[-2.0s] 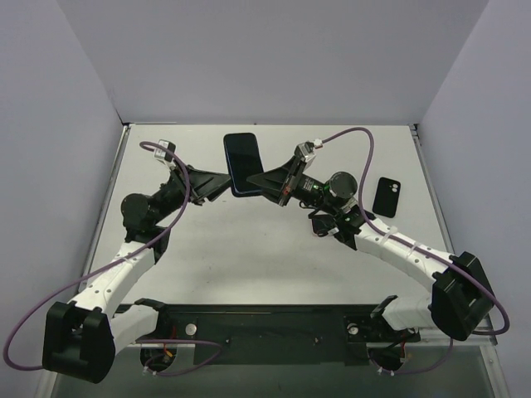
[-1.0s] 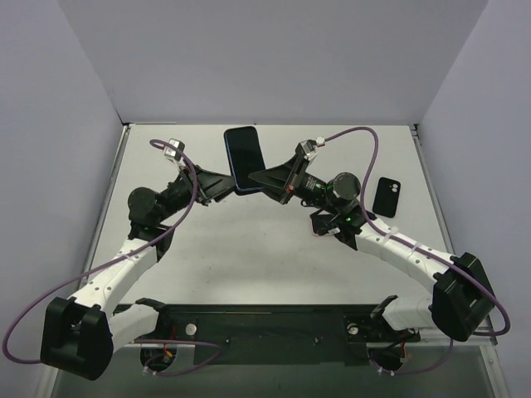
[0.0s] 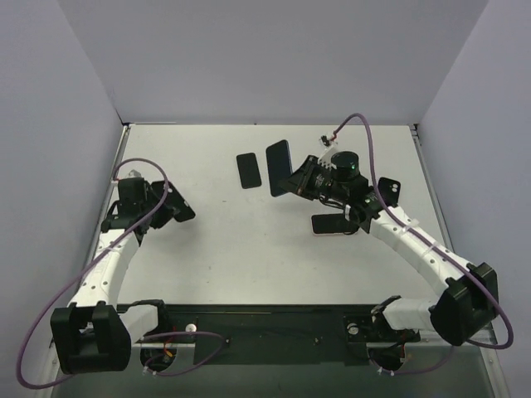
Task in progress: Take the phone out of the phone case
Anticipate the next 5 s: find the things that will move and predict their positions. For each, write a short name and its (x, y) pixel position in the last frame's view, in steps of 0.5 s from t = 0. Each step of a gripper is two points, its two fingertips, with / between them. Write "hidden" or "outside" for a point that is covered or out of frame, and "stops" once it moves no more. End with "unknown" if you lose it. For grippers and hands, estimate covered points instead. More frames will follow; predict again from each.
black phone with blue edge: (279, 167) (285, 178) (273, 165) (272, 163) (272, 167) stops
black phone case: (173, 201) (154, 248) (153, 255) stops
black phone: (334, 224) (334, 224) (334, 224) (334, 224) (334, 224) (334, 224) (334, 223) (334, 222) (332, 221) (309, 226) (300, 230)
pink phone case: (334, 224) (334, 224) (334, 224) (334, 224) (334, 224) (334, 224) (334, 223) (334, 223) (332, 222) (309, 227) (300, 230)
robot's left gripper: (175, 213)/(176, 211) (152, 260)/(165, 237) (140, 244)/(153, 221) (179, 205)/(194, 189) (202, 179)/(218, 167) (219, 174)/(240, 170) (217, 178)/(238, 177) (221, 178)/(241, 178) (224, 180)/(243, 179) stops
robot's right gripper: (279, 184)/(281, 185) (285, 190)/(288, 191) (270, 171)/(272, 173) (272, 171)/(275, 173) (277, 177)/(291, 184) (318, 210)/(343, 224) (336, 211)/(350, 237) (337, 213)/(358, 235) (335, 204)/(357, 220) (299, 234)/(325, 243) (296, 225)/(323, 222)

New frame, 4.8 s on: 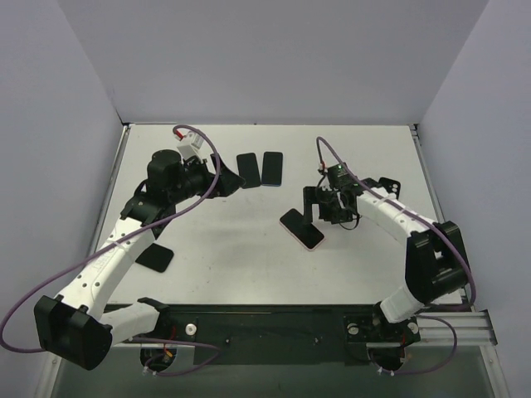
black phone: (301, 229) (298, 231) (295, 231) (295, 228) (288, 217) (275, 218) (269, 217) (274, 219) (275, 220) (273, 220) (263, 225)
pink phone case: (301, 230) (298, 231) (295, 231) (295, 228) (288, 217) (275, 218) (269, 217) (274, 219) (275, 220) (273, 220) (263, 225)
robot's left gripper: (225, 181)/(244, 180) (224, 180)/(243, 180) (225, 182)/(244, 181) (216, 184)/(231, 175) (255, 208)/(266, 198) (265, 212)/(272, 207) (269, 209)/(271, 208) (279, 205)/(279, 205) (282, 208)/(282, 208) (281, 209)/(280, 210) (271, 215)/(269, 216)
robot's right gripper: (304, 224)/(332, 224) (283, 234)/(308, 225) (285, 242)/(305, 235) (286, 243)/(307, 239) (277, 223)/(297, 223) (261, 225)/(282, 222) (261, 228)/(289, 220) (277, 242)/(286, 239) (277, 256)/(279, 252) (278, 259)/(278, 257) (266, 271)/(265, 265)

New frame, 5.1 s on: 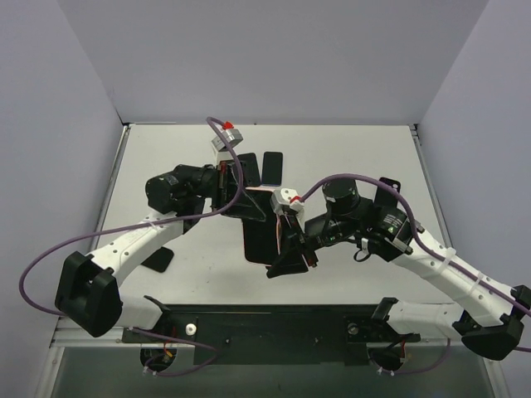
black phone: (261, 226) (263, 223) (264, 218) (264, 216) (265, 204) (264, 185) (244, 187) (239, 193) (240, 192) (241, 190) (243, 187)
pink phone case: (261, 226) (263, 223) (264, 218) (265, 216) (265, 204) (264, 185) (244, 187) (239, 193) (240, 192) (241, 190) (243, 187)
robot's left gripper: (270, 216)/(268, 218) (271, 220)/(268, 223) (271, 203)/(269, 204) (276, 206)/(274, 206) (280, 191)/(278, 190) (272, 170)/(271, 168) (244, 171)/(245, 170) (241, 179)/(242, 177) (241, 177)/(242, 176) (243, 176)/(243, 174) (244, 171)/(244, 169)
robot's right gripper: (266, 271)/(265, 265) (268, 271)/(267, 264) (267, 259)/(267, 253) (269, 265)/(268, 257) (268, 234)/(270, 228) (272, 221)/(286, 208) (268, 219)/(279, 217) (254, 212)/(260, 214) (257, 210)/(262, 214) stops

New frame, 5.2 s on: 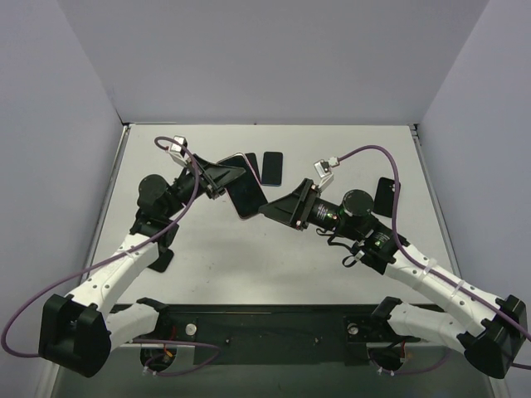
black phone: (243, 186) (242, 186) (246, 187) (253, 190) (266, 179) (271, 172) (270, 175) (270, 184) (274, 196) (277, 196) (291, 183)
pink phone case: (243, 186) (242, 186) (246, 187) (253, 190) (266, 179) (271, 172) (269, 174) (241, 189) (179, 215) (173, 224) (172, 226)
robot's left gripper: (244, 171)/(244, 169) (244, 171)/(244, 169) (249, 173)/(249, 171) (258, 176)/(258, 174) (259, 190)/(260, 186) (256, 198)/(257, 197) (262, 201)/(265, 199) (232, 192)/(232, 191) (177, 225)/(178, 223) (161, 245)/(171, 222) (190, 198)/(208, 183)
robot's right gripper: (260, 208)/(265, 211) (260, 205)/(264, 210) (259, 204)/(262, 211) (257, 201)/(259, 205) (266, 189)/(266, 191) (272, 182)/(271, 184) (271, 183)/(270, 185) (270, 197)/(271, 199) (275, 208)/(276, 209) (277, 208)/(278, 209) (296, 192)/(297, 194)

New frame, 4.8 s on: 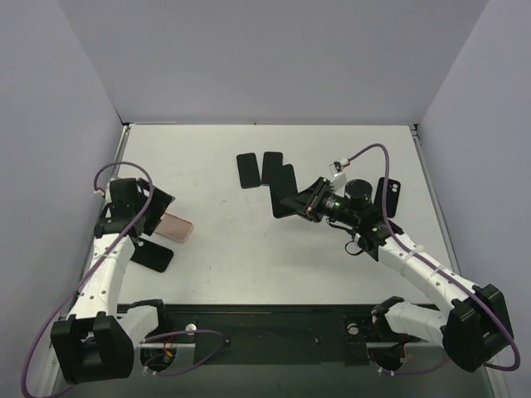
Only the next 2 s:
black phone: (284, 191) (299, 174) (296, 169) stops
robot's left gripper: (159, 220)/(173, 198) (198, 192)/(216, 182) (188, 187)/(206, 176) stops
robot's right gripper: (282, 201)/(284, 203) (299, 184)/(301, 186) (293, 175)/(296, 178) (302, 177)/(312, 184) (340, 206)/(367, 215)

